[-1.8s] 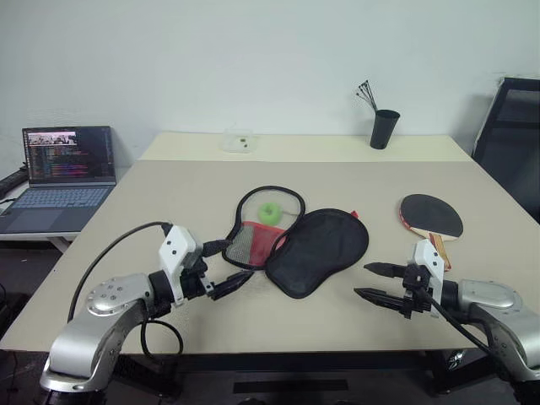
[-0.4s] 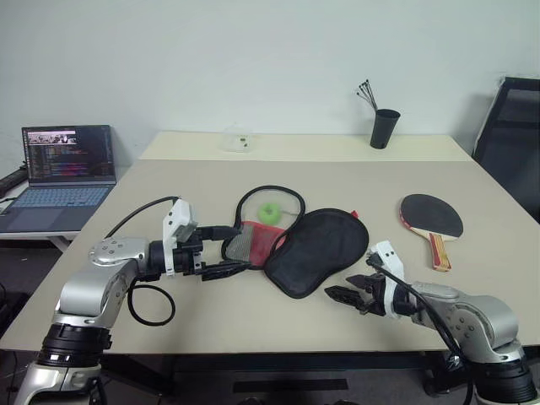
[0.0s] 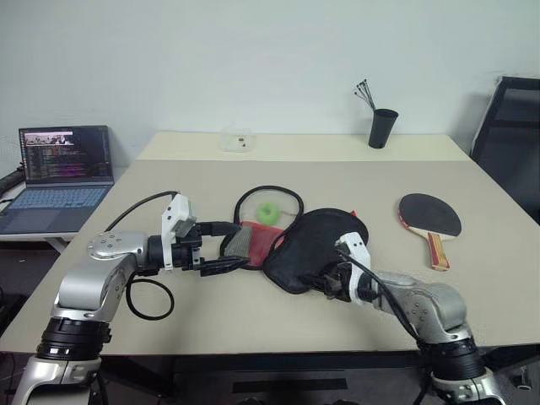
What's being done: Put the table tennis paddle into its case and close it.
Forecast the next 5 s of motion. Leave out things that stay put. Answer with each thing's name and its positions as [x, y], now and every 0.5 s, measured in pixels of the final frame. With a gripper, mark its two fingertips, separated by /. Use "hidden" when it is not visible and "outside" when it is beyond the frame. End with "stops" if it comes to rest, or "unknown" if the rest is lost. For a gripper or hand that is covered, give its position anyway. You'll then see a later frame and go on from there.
black and red paddle case: [294, 240] [301, 240] [305, 236] [313, 233] [318, 231] [317, 231] [314, 231] stops
table tennis paddle: [430, 224] [434, 224] [430, 224] [431, 224] [432, 224] [432, 223] [428, 222] [423, 220] [401, 205] [362, 195] [344, 215]
left gripper: [241, 228]/[251, 260] [240, 237]/[251, 270] [247, 235]/[257, 268] [248, 235]/[258, 269] [251, 235]/[261, 270] [260, 233]/[269, 268] [269, 226]/[276, 262] [269, 225]/[276, 261] [268, 229]/[275, 265] [267, 232]/[274, 268] [266, 233]/[274, 269]
right gripper: [314, 272]/[298, 278] [321, 268]/[318, 271] [344, 252]/[342, 255] [357, 246]/[354, 249] [380, 230]/[373, 236] [418, 216]/[401, 227] [440, 231]/[417, 236] [434, 237]/[415, 240] [411, 225]/[401, 228] [375, 218]/[365, 222] [357, 235]/[346, 238]

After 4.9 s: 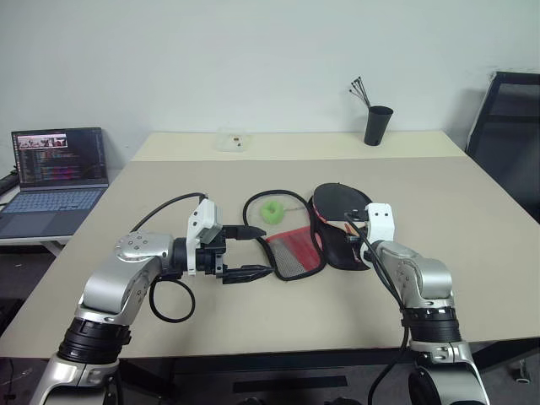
black and red paddle case: [311, 230] [311, 230] [311, 230] [312, 230] [316, 230] [321, 230] [337, 225] [354, 222] [354, 226] stops
table tennis paddle: [344, 214] [344, 219] [344, 222] [345, 222] [349, 222] [354, 222] [356, 223] [355, 223] [353, 222] stops
green ring zipper pull: [273, 213] [273, 213] [273, 213] [273, 212] [277, 211] [282, 211] [285, 210] [284, 210] stops
left gripper: [267, 233]/[274, 269] [266, 234]/[274, 270] [253, 232]/[264, 265] [235, 229]/[250, 253] [252, 235]/[258, 245] [269, 235]/[269, 237] [304, 217]/[305, 219] [342, 198]/[342, 200] [323, 202]/[324, 203] [284, 201]/[285, 203] [270, 195]/[271, 197]
right gripper: [357, 236]/[348, 239] [358, 233]/[341, 236] [356, 227]/[331, 238] [355, 216]/[329, 245] [355, 213]/[336, 245] [359, 211]/[345, 243] [389, 218]/[370, 246] [425, 222]/[399, 244] [422, 216]/[394, 229] [399, 223]/[377, 231] [376, 229]/[361, 235]

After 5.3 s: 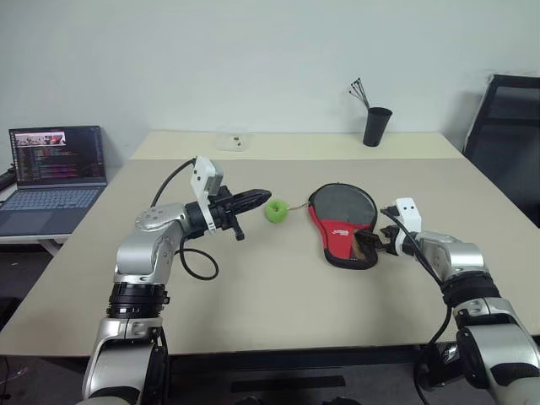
black and red paddle case: [344, 224] [336, 223] [322, 226] [294, 246] [300, 268] [301, 279] [302, 283] stops
table tennis paddle: [344, 221] [335, 220] [320, 222] [293, 238] [301, 258] [303, 267] stops
green ring zipper pull: [276, 211] [268, 212] [260, 213] [247, 213] [251, 216] [253, 219] [255, 221] stops
left gripper: [271, 193]/[272, 196] [265, 202]/[266, 205] [251, 230]/[252, 233] [248, 252]/[248, 255] [250, 264]/[250, 268] [249, 269]/[249, 273] [250, 273]/[250, 277] [248, 266]/[249, 271] [237, 235]/[246, 248] [228, 203]/[250, 222] [239, 212]/[260, 226]
right gripper: [371, 228]/[355, 234] [351, 230]/[346, 233] [334, 234]/[331, 237] [309, 251]/[305, 255] [314, 277]/[310, 280] [314, 289]/[310, 293] [318, 292]/[310, 298] [328, 286]/[305, 301] [307, 264]/[285, 284] [288, 248]/[267, 270] [289, 245]/[269, 267]

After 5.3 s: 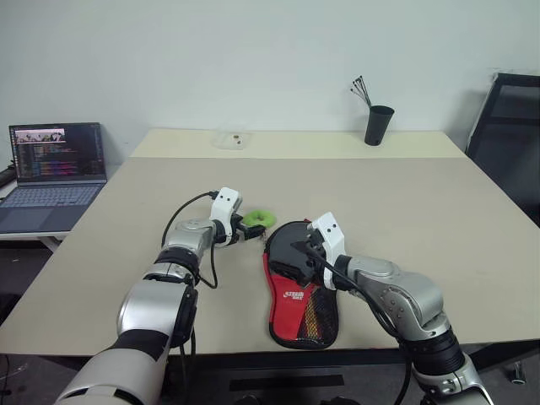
green ring zipper pull: [258, 220] [257, 218] [264, 213] [283, 205] [308, 208] [345, 216] [358, 235] [349, 247] stops
left gripper: [246, 217]/[266, 228] [252, 220]/[263, 226] [262, 218]/[267, 222] [279, 209]/[283, 213] [303, 210]/[306, 214] [339, 218]/[340, 223] [351, 235]/[352, 240] [345, 240]/[342, 254] [308, 223]/[311, 243] [265, 221]/[273, 241] [253, 225]/[261, 245]
right gripper: [290, 244]/[269, 265] [289, 251]/[270, 270] [292, 258]/[275, 275] [300, 265]/[283, 281] [301, 271]/[283, 287] [302, 273]/[285, 289] [301, 274]/[284, 290] [296, 272]/[279, 289] [298, 252]/[276, 268] [332, 248]/[307, 260] [355, 257]/[329, 261]

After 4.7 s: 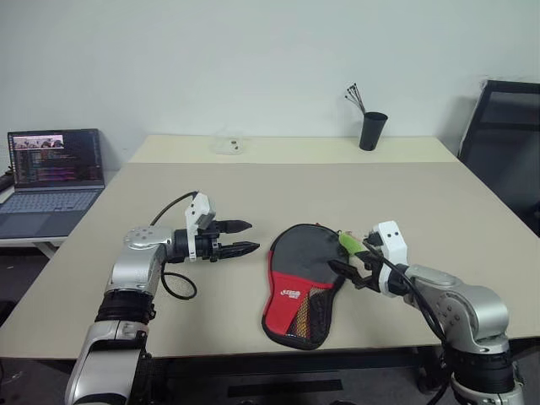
green ring zipper pull: [351, 244] [349, 245] [348, 244] [337, 233] [338, 231] [338, 231] [338, 230] [340, 228] [349, 230] [369, 245] [382, 282]
left gripper: [252, 225]/[260, 246] [253, 225]/[262, 245] [252, 224]/[262, 245] [254, 225]/[262, 246] [258, 226]/[267, 247] [276, 225]/[285, 247] [293, 237]/[301, 259] [303, 243]/[311, 264] [313, 246]/[321, 268] [317, 248]/[326, 270] [319, 250]/[328, 272]
right gripper: [354, 253]/[327, 262] [355, 260]/[331, 260] [347, 258]/[339, 261] [336, 252]/[330, 254] [345, 252]/[335, 257] [354, 232]/[329, 243] [347, 218]/[324, 229] [341, 218]/[322, 228] [348, 227]/[340, 233] [366, 242]/[363, 252] [379, 282]/[377, 292]

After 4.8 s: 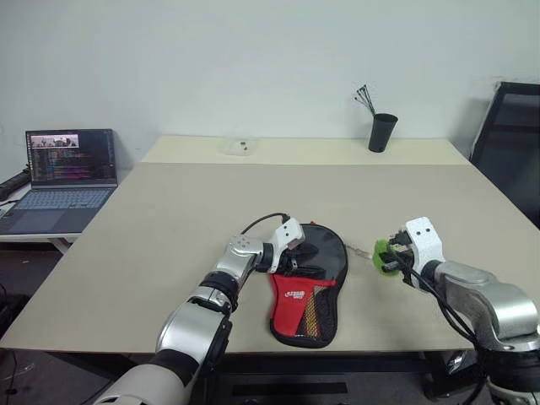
black and red paddle case: [306, 283] [310, 284] [310, 294] [310, 294] [310, 294] [304, 293] [303, 293] [303, 292] [301, 288] [302, 282] [302, 278]
table tennis paddle: [308, 272] [312, 273] [316, 282] [316, 282] [315, 282] [309, 281] [307, 281] [307, 280] [304, 275] [303, 270] [302, 267]
green ring zipper pull: [386, 257] [376, 320] [375, 360] [354, 361] [333, 361] [325, 361] [323, 361] [325, 357] [332, 336] [347, 330] [360, 326]
left gripper: [318, 250]/[327, 272] [321, 251]/[330, 273] [328, 253]/[337, 275] [328, 253]/[337, 275] [328, 252]/[337, 274] [304, 240]/[310, 261] [280, 235]/[286, 258] [272, 241]/[278, 265] [272, 244]/[279, 268] [276, 243]/[282, 266] [283, 236]/[290, 261]
right gripper: [381, 255]/[382, 267] [376, 322]/[370, 329] [377, 363]/[370, 375] [369, 323]/[359, 337] [360, 282]/[347, 298] [362, 259]/[348, 266] [357, 257]/[343, 260] [348, 255]/[338, 257] [337, 244]/[332, 248] [335, 234]/[324, 238] [334, 220]/[315, 227]

